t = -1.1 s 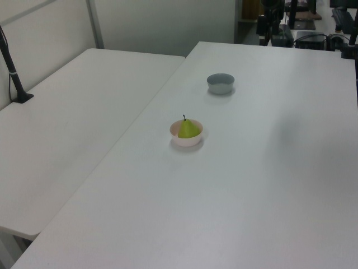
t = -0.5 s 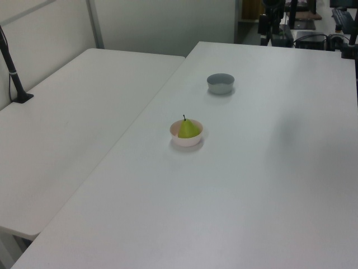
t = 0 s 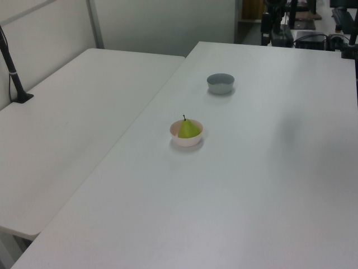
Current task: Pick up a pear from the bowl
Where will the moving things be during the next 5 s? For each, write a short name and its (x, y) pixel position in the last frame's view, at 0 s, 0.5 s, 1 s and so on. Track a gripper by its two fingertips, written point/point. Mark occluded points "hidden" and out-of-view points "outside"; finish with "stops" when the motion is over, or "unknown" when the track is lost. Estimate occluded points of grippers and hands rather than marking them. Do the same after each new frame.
green pear: (189, 132) (189, 132) (189, 132) (189, 132) (189, 132) (189, 132) (189, 132) (188, 132) (188, 131) (186, 114) (185, 90)
gripper: (276, 33)/(267, 43) (275, 33)/(266, 44) (256, 42)/(248, 50) (219, 61)/(212, 71) (198, 82)/(192, 94) (192, 106)/(186, 121) (191, 118)/(185, 133) (191, 124)/(187, 137) (190, 124)/(187, 137) (185, 111)/(182, 123) (188, 85)/(184, 95)

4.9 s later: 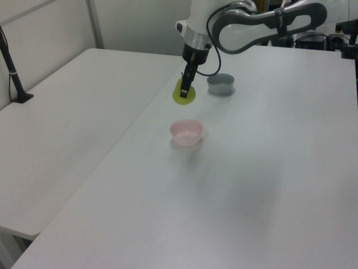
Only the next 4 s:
green pear: (184, 92) (200, 80) (223, 67) (235, 83) (236, 101) (235, 108) stops
gripper: (187, 86)/(183, 97) (198, 70)/(193, 80) (225, 60)/(222, 69) (237, 77)/(236, 86) (237, 96)/(237, 106) (236, 102)/(235, 112) (235, 95)/(234, 108) (246, 71)/(238, 82) (271, 40)/(263, 49)

